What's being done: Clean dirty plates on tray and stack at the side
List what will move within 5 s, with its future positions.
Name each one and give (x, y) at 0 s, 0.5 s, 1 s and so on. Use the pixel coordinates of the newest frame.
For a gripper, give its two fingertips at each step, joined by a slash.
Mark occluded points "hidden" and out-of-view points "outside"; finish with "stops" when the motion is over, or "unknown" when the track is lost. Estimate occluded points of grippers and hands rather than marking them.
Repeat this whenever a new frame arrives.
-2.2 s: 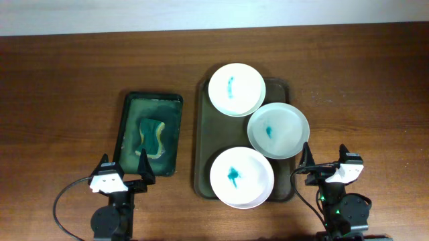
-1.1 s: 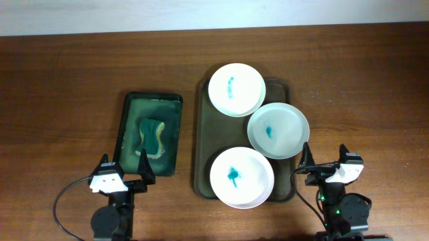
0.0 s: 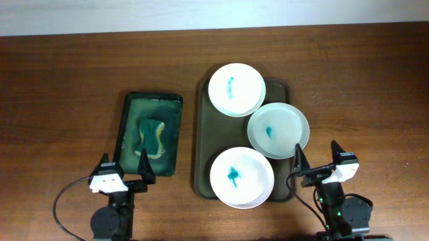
green and yellow sponge: (151, 139) (151, 139) (151, 139) (151, 138) (156, 131) (187, 112) (241, 125) (254, 129) (243, 127) (248, 126) (246, 128)
pale blue plate: (278, 131) (278, 131) (278, 131) (278, 131) (278, 131) (276, 130) (266, 129) (257, 127) (253, 127) stops
pinkish white plate: (242, 177) (242, 177) (242, 177) (242, 177) (242, 177) (242, 178) (240, 180) (236, 181) stops
cream white plate: (237, 90) (237, 90) (237, 90) (237, 90) (237, 90) (235, 89) (228, 84) (221, 82) (217, 81) stops
robot's left gripper: (107, 154)/(143, 149) (107, 134)/(147, 134) (133, 117)/(167, 118) (140, 137)/(155, 134) (147, 131)/(147, 131) (203, 103)/(203, 103) (273, 128)/(273, 128) (248, 125)/(248, 125) (242, 125)/(242, 125) (246, 119)/(246, 119) (256, 131)/(256, 131)
robot's right gripper: (298, 144)/(331, 142) (296, 136)/(330, 130) (284, 140)/(304, 141) (280, 142)/(294, 144) (298, 132)/(311, 136) (297, 128)/(309, 131) (298, 129)/(302, 130) (290, 130)/(296, 132) (278, 130)/(278, 130) stops

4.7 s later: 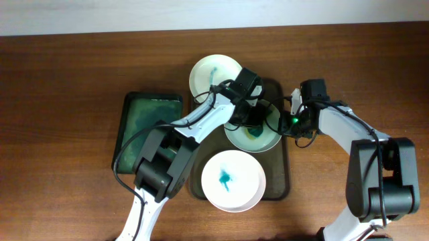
green and yellow sponge: (254, 126) (240, 130) (260, 126) (235, 125) (173, 129) (147, 133) stops
pale blue plate: (253, 126) (252, 127) (253, 127) (250, 127) (250, 127) (264, 123) (264, 117) (258, 112) (289, 116) (324, 129) (333, 132)
pinkish white plate: (233, 181) (233, 181) (233, 181) (233, 181) (233, 182) (232, 186) (231, 187) (231, 187) (231, 187) (231, 187) (238, 155)
robot's left gripper: (258, 123)/(258, 123) (238, 129)/(238, 129) (259, 125)/(259, 125) (226, 120)/(226, 120) (157, 103)/(157, 103) (132, 115)/(154, 110) (122, 117)/(158, 110) stops
robot's right gripper: (279, 131)/(279, 131) (279, 131)/(279, 131) (279, 131)/(279, 131) (277, 132)/(277, 132) (277, 133)/(278, 133) (283, 135)/(283, 135) (298, 115)/(299, 115) (284, 114)/(284, 114) (320, 117)/(320, 117) (320, 130)/(335, 138) (266, 139)/(266, 139)

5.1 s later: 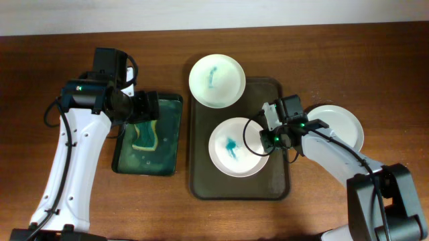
green and yellow sponge: (145, 134) (145, 136) (174, 134) (203, 133) (224, 134) (233, 139) (242, 153) (222, 135) (240, 140) (190, 119) (161, 138)
pinkish white plate: (239, 147) (239, 149) (238, 149) (238, 149) (239, 148) (240, 145) (241, 145) (240, 140) stops
robot's left gripper: (123, 117)/(158, 110) (140, 132)/(149, 130) (137, 133)/(154, 130) (166, 119)/(166, 119) (237, 142)/(237, 142) (218, 135)/(218, 135) (244, 149)/(244, 149) (221, 130)/(221, 130) (244, 138)/(244, 138) (205, 125)/(205, 125) (149, 133)/(161, 131)
robot's right gripper: (265, 138)/(266, 138) (263, 143)/(276, 141) (280, 144)/(293, 146) (268, 144)/(277, 144) (266, 148)/(266, 148) (268, 145)/(268, 145) stops

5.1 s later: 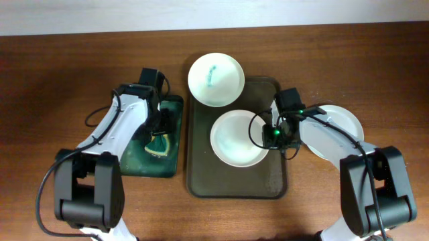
green and yellow sponge: (158, 141) (158, 140) (158, 139) (158, 139) (158, 139) (158, 139) (158, 139) (158, 139) (158, 139) (161, 137) (161, 130)
pinkish white plate: (240, 138) (253, 138) (261, 133) (263, 126) (265, 121) (304, 122) (333, 127) (330, 130) stops
cream white plate: (216, 80) (216, 80) (216, 80) (216, 80) (216, 80) (216, 80) (216, 80) (223, 87) (234, 106) (238, 132) (239, 144)
robot's left gripper: (142, 134)/(168, 129) (131, 124)/(166, 117) (131, 124)/(166, 117) (131, 124)/(166, 117) (131, 124)/(166, 117) (131, 124)/(166, 117) (131, 124)/(166, 117) (131, 124)/(166, 117) (131, 124)/(166, 117) (139, 122)/(161, 117) (159, 135)/(159, 135)
robot's right gripper: (268, 144)/(268, 144) (298, 129)/(298, 129) (286, 128)/(287, 128) (289, 125)/(289, 125) (287, 124)/(287, 124) (322, 128)/(322, 128) (337, 134)/(351, 149) (235, 85)/(248, 84) (274, 120)/(275, 120) (267, 124)/(282, 123) (270, 131)/(285, 130)

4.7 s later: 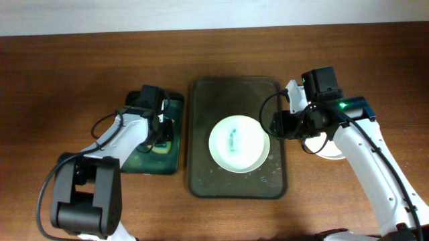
green and yellow sponge: (162, 137) (160, 124) (158, 112) (158, 107) (161, 108) (182, 116) (214, 129) (246, 142) (213, 130) (165, 111) (153, 127)
cream white plate: (239, 144) (239, 144) (239, 144) (239, 144) (239, 144) (239, 143) (240, 143) (240, 142) (240, 142) (239, 142) (247, 133)
robot's left gripper: (157, 136)/(160, 136) (157, 131)/(157, 131) (155, 119)/(155, 119) (154, 109)/(154, 109) (154, 109)/(154, 109) (215, 128)/(215, 128) (226, 141)/(226, 141) (251, 142)/(251, 142) (216, 135)/(216, 135) (171, 106)/(171, 106) (133, 135)/(155, 130)
robot's right gripper: (270, 129)/(285, 128) (270, 133)/(284, 132) (270, 136)/(279, 136) (270, 137)/(279, 137) (270, 137)/(279, 137) (267, 147)/(268, 147) (267, 145)/(267, 145) stops

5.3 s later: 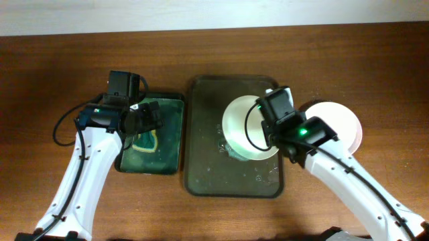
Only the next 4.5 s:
cream white plate: (251, 128) (247, 121) (248, 120) (249, 120) (251, 121) (277, 123) (305, 126) (331, 129) stops
robot's right gripper: (282, 123)/(283, 123) (273, 121)/(273, 121) (276, 120)/(276, 120) (276, 120)/(276, 120) (279, 119)/(279, 119) (359, 140)/(359, 140) (300, 125)/(331, 120) (292, 127)/(323, 118) (285, 153)/(318, 131) (275, 162)/(306, 142)

